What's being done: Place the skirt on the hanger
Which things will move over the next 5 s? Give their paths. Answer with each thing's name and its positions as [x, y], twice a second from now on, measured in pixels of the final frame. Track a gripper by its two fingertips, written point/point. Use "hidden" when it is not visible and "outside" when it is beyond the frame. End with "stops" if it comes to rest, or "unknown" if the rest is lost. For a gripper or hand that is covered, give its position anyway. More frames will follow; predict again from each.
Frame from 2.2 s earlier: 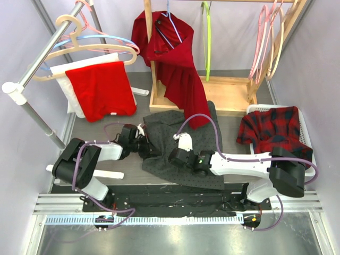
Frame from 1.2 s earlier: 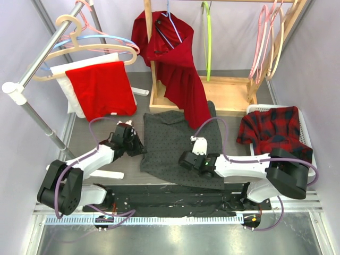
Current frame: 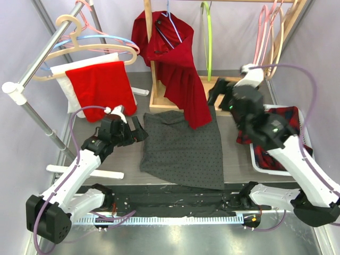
thick pink plastic hanger: [261, 41] [260, 40] [261, 41] [258, 42] [258, 38] [250, 58] [238, 83] [226, 80] [211, 84] [183, 112] [160, 115]
robot's left gripper: [131, 139]/[147, 134] [133, 139]/[149, 135] [134, 140]/[150, 136] [134, 140]/[150, 136] [135, 140]/[150, 136] [135, 140]/[150, 136] [136, 140]/[151, 136] [134, 135]/[150, 130] [133, 133]/[148, 128] [136, 133]/[150, 128] [140, 129]/[151, 123]
robot's right gripper: [211, 91]/[233, 94] [247, 51]/[261, 56] [252, 52]/[264, 57] [256, 55]/[257, 56] [256, 54]/[257, 55] [262, 52]/[263, 52] [247, 107]/[248, 107] [261, 117]/[262, 117] [231, 110]/[232, 110] [199, 133]/[200, 133] [178, 128]/[179, 128]

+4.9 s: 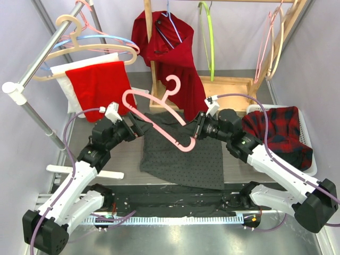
thick pink plastic hanger: [160, 115] [157, 114] [153, 112] [148, 112] [147, 114] [146, 117] [149, 124] [154, 147] [149, 158] [145, 155] [140, 156]
robot's left gripper: [139, 129]/[151, 123] [139, 126]/[149, 121] [140, 125]/[149, 120] [145, 118]/[145, 118] [144, 121]/[144, 121] [144, 125]/[144, 125] [131, 132]/[140, 126] [132, 141]/[140, 136] [136, 161]/[142, 158] stops
robot's right gripper: [179, 130]/[180, 130] [177, 126]/[177, 126] [174, 129]/[175, 130] [172, 134]/[172, 134] [164, 126]/[167, 126] [159, 120]/[159, 120] [161, 119]/[162, 119] [155, 149]/[156, 149] [151, 154]/[151, 154] [149, 152]/[150, 152] [146, 154]/[147, 154]

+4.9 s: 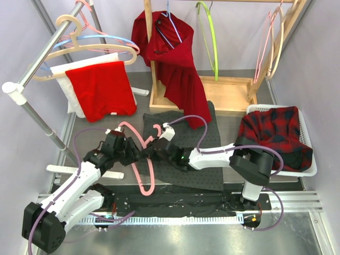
thick pink plastic hanger: [140, 155] [142, 161] [144, 159] [150, 151] [152, 147] [155, 144] stops
robot's left gripper: [138, 159]/[144, 156] [136, 168]/[143, 165] [142, 168]/[142, 168] [144, 163]/[144, 163] [144, 171]/[145, 171] [139, 151]/[151, 144] [150, 144]/[151, 143] [155, 139]/[155, 139] [150, 141]/[157, 137] [147, 130]/[155, 126] [144, 129]/[151, 126]
robot's right gripper: [145, 152]/[145, 152] [151, 159]/[151, 159] [152, 158]/[153, 158] [158, 147]/[158, 147] [163, 138]/[163, 138] [163, 138]/[163, 138] [165, 138]/[165, 138] [165, 140]/[165, 140] stops

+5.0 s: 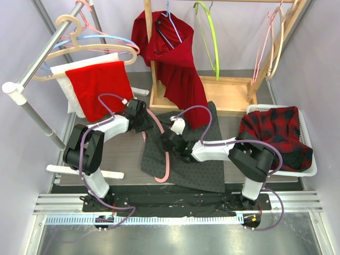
thick pink plastic hanger: [157, 143] [157, 143] [158, 144] [163, 146] [172, 148] [181, 148] [187, 145] [184, 144] [183, 143] [184, 145] [187, 146]
robot's left gripper: [144, 129]/[151, 126] [150, 127]/[150, 127] [148, 126]/[148, 126] [141, 130]/[141, 130] [140, 131]/[140, 131] [140, 131]/[140, 131] [132, 143]/[148, 137] [149, 169]/[161, 165] [165, 172]/[165, 172] [153, 161]/[153, 161] [145, 164]/[146, 164]
robot's right gripper: [166, 142]/[166, 142] [166, 142]/[166, 142] [166, 141]/[167, 141] [172, 143]/[173, 143] [182, 144]/[183, 144] [191, 145]/[191, 145] [195, 141]/[195, 141] [191, 139]/[191, 139] [189, 139]/[190, 139] [187, 140]/[187, 140] [193, 145]/[194, 145]

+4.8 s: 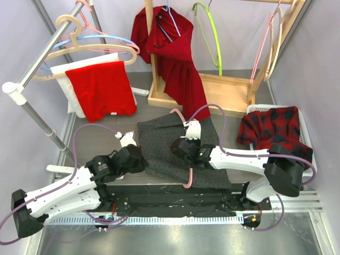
dark grey dotted skirt: [184, 149] [184, 150] [191, 150] [185, 159] [184, 166] [184, 172] [184, 179] [184, 181] [184, 184] [176, 184] [170, 187]
thick pink plastic hanger: [185, 147] [189, 145] [196, 146] [201, 147] [197, 151] [191, 154] [186, 157] [186, 158] [185, 159] [177, 162] [171, 165]
robot's left gripper: [146, 163]/[147, 163] [145, 170]/[146, 169] [135, 162]/[153, 159] [139, 132]/[159, 131] [137, 116]/[158, 116] [153, 122]/[169, 133] [171, 130]/[175, 151] [176, 152]/[174, 163] [176, 155]/[176, 155] [166, 157]/[166, 157] [162, 158]/[162, 159]
robot's right gripper: [191, 144]/[191, 144] [194, 143]/[194, 143] [195, 140]/[195, 140] [196, 138]/[197, 138] [189, 158]/[189, 157] [185, 156]/[186, 156] [191, 156]/[192, 155] [192, 159]/[192, 158] [193, 160]/[194, 157] [196, 170]/[197, 162] [195, 169]/[195, 167]

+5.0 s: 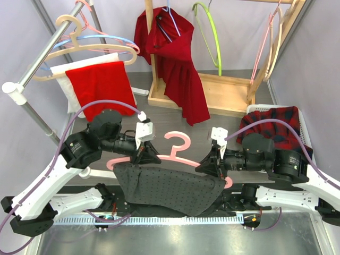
dark grey dotted skirt: [170, 188] [189, 170] [208, 153] [218, 140] [225, 129] [222, 128] [218, 127] [218, 103] [217, 73] [216, 64] [215, 58]
thick pink plastic hanger: [171, 165] [193, 151] [216, 138] [228, 125] [239, 113] [234, 110] [228, 108] [230, 81] [232, 50] [231, 41] [230, 36]
robot's left gripper: [161, 158]/[161, 159] [156, 125]/[167, 144] [158, 107]/[176, 117] [169, 94]/[188, 102] [170, 96]/[189, 102] [170, 100]/[189, 106] [169, 103]/[187, 109] [166, 103]/[185, 109] [165, 104]/[184, 110] [163, 105]/[182, 111] [163, 106]/[181, 112]
robot's right gripper: [195, 169]/[195, 167] [201, 163]/[201, 162] [225, 147]/[225, 146] [255, 128]/[255, 128] [244, 125]/[245, 125] [231, 124]/[232, 124] [227, 113]/[228, 114] [238, 88]/[238, 88] [236, 59]/[236, 59] [235, 46]/[235, 46] [231, 42]/[231, 42]

